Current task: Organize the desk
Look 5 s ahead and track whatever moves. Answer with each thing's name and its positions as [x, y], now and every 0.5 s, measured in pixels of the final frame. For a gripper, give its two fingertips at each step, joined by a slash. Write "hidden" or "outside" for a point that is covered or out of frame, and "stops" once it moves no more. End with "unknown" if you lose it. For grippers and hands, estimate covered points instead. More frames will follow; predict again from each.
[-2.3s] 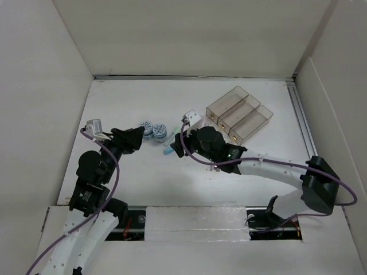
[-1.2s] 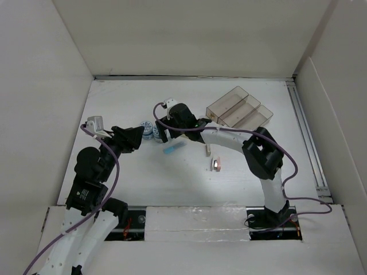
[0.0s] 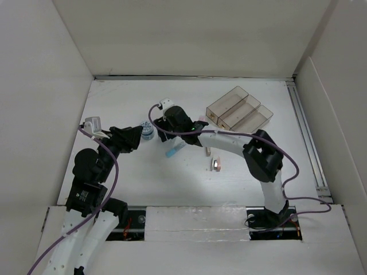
blue jar with patterned lid: hidden [256, 108] [258, 111] [260, 114] [258, 117] [258, 118] [258, 117] [258, 117] [258, 117] hidden hidden
blue jar with patterned lid: [147, 130] [147, 130] [147, 130] [147, 130] [147, 130] [147, 130] [147, 130] [147, 130] hidden [249, 116] [246, 122]
robot's left gripper: [132, 126]/[141, 125] [134, 126]/[143, 126] [135, 127]/[144, 126] [136, 127]/[145, 126] [136, 127]/[145, 126] [136, 126]/[145, 126] [119, 126]/[129, 124] [104, 129]/[114, 127] [105, 130]/[116, 127] [122, 126]/[134, 125] [168, 139]/[177, 140]
robot's right gripper: [160, 132]/[171, 126] [235, 89]/[248, 92] [262, 101]/[273, 109] [261, 107]/[271, 115] [260, 109]/[271, 118] [250, 102]/[251, 102] [149, 138]/[162, 129] [142, 134]/[156, 126] [144, 133]/[155, 127] [223, 88]/[237, 90] [246, 114]/[257, 120]

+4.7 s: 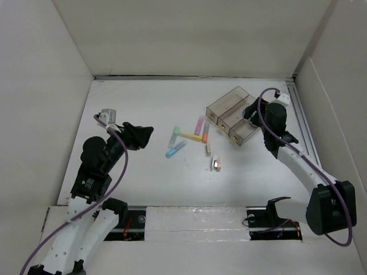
blue jar with patterned lid: [249, 116] [243, 126] [242, 128] [242, 131] [243, 131] hidden [243, 131] stops
robot's left gripper: [143, 127]/[153, 127] [180, 146]/[190, 147] [202, 160]/[218, 165] [205, 160]/[221, 165] [205, 157]/[220, 162] [201, 148]/[211, 149] [210, 157]/[222, 161] [217, 160]/[222, 162] [218, 140]/[223, 142] [229, 104]/[234, 106] [239, 108]/[244, 110]
robot's right gripper: [247, 108]/[259, 113] [241, 119]/[252, 125] [241, 121]/[253, 127] [240, 124]/[252, 129] [237, 117]/[251, 123] [230, 124]/[234, 125] [234, 127]/[243, 129] [240, 126]/[249, 129] [244, 126]/[252, 128] [245, 125]/[253, 128] [249, 125]/[257, 128]

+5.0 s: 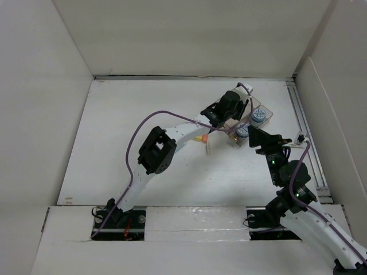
small white staple box: [208, 149] [208, 149] [208, 149] [208, 149] hidden hidden hidden hidden hidden [232, 120] [232, 120]
robot's left gripper: [239, 108]/[244, 110] [235, 110]/[242, 114] [226, 107]/[234, 111] [204, 137]/[210, 138] [204, 146]/[212, 148] [205, 148]/[211, 150] [210, 147]/[212, 147] [236, 108]/[238, 109] [233, 110]/[242, 113] [194, 127]/[204, 129] [171, 142]/[185, 143]
robot's right gripper: [249, 125]/[257, 128] [247, 125]/[256, 128] [249, 127]/[251, 127] [239, 128]/[245, 130] [238, 127]/[245, 129] [234, 128]/[242, 130] [235, 127]/[243, 129] [240, 126]/[247, 128] [242, 125]/[249, 127] [242, 127]/[243, 127] [233, 128]/[240, 130]

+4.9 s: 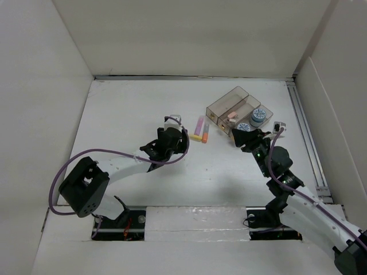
blue highlighter: hidden hidden hidden hidden hidden [227, 91] hidden hidden [219, 107] stops
robot's left gripper: [171, 141]/[185, 143] [171, 147]/[183, 149] [175, 150]/[179, 151] [183, 147]/[187, 148] [214, 98]/[218, 100] [223, 93]/[227, 95] [222, 102]/[225, 103] [216, 102]/[226, 108] [184, 105]/[196, 106] [166, 137]/[177, 137] [173, 138]/[177, 138]

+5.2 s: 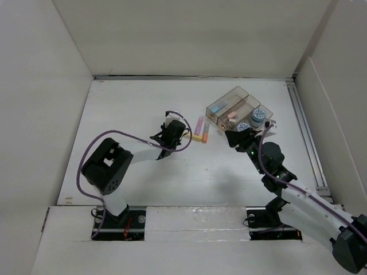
green highlighter: hidden [222, 100] hidden hidden [222, 112] stops
yellow highlighter: [190, 136] [190, 136] [190, 136] [190, 136] [190, 136] [190, 136] [190, 136] [188, 137] [188, 132] [206, 109] [222, 99]
robot's left gripper: [171, 136]/[175, 136] [205, 106]/[209, 107] [225, 100]/[228, 101] [208, 111]/[216, 113] [182, 131]/[190, 129] [184, 134]/[192, 131] [183, 130]/[190, 129] [182, 129]/[185, 128] [185, 126]/[188, 126] [215, 92]/[219, 93] [227, 91]/[230, 93]

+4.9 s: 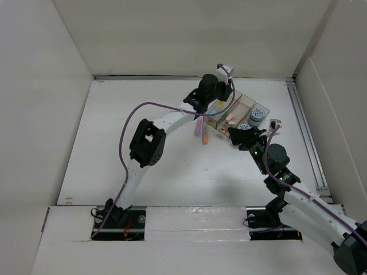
yellow highlighter: [222, 97] [221, 104] hidden [220, 111] stops
pink highlighter: [198, 126] [198, 126] [198, 126] hidden hidden hidden hidden [225, 93] [220, 104] [218, 107] [218, 107]
robot's left gripper: [228, 88]/[231, 89] [225, 95]/[228, 97] [213, 98]/[223, 103] [190, 116]/[199, 117] [192, 131]/[200, 132] [196, 127]/[199, 128] [192, 126]/[195, 126] [219, 100]/[223, 101] [219, 99]/[226, 100] [202, 115]/[208, 116] [199, 138]/[208, 139]

